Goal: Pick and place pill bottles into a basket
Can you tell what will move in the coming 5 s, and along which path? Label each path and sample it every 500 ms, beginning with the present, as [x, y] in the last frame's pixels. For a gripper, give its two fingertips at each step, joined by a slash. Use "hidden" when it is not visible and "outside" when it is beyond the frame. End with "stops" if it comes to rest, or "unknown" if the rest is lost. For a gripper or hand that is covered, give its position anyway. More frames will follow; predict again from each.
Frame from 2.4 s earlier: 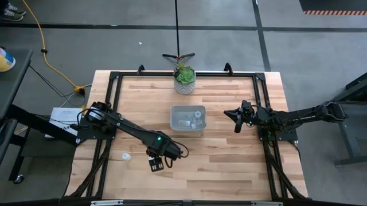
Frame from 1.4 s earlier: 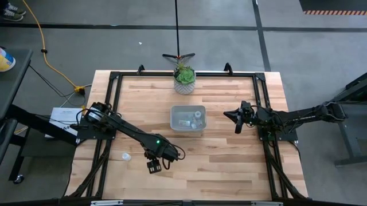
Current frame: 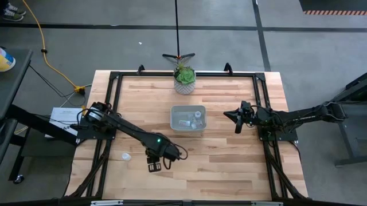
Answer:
robot's left gripper: [151, 152]/[152, 159] [172, 128]/[173, 134] [178, 109]/[180, 115] [177, 109]/[179, 114] [178, 110]/[180, 115] [178, 110]/[180, 117] [168, 114]/[173, 123] [167, 135]/[170, 146] [156, 126]/[159, 136] [134, 144]/[137, 152] [131, 150]/[134, 158]

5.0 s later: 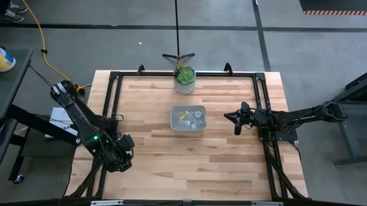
white pill bottle: hidden hidden hidden hidden hidden [161, 127] [176, 117] [180, 119] [181, 120] [176, 120] [174, 120]
robot's left gripper: [131, 150]/[134, 158] [123, 149]/[130, 161] [122, 148]/[129, 158] [123, 150]/[128, 158] [133, 150]/[137, 154] [160, 118]/[164, 123] [173, 112]/[177, 117] [174, 115]/[178, 120] [174, 114]/[179, 122] [189, 108]/[194, 115] [188, 113]/[188, 114]

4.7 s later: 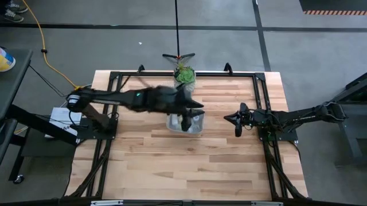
robot's left gripper: [203, 103]/[205, 110] [176, 112]/[176, 114] [155, 115]/[155, 116] [146, 116]/[146, 117] [144, 117]/[144, 118] [143, 116]/[142, 117] [143, 116]/[143, 119] stops
robot's right gripper: [224, 117]/[224, 117] [224, 118]/[224, 118] [228, 116]/[228, 116] [231, 113]/[231, 113] stops

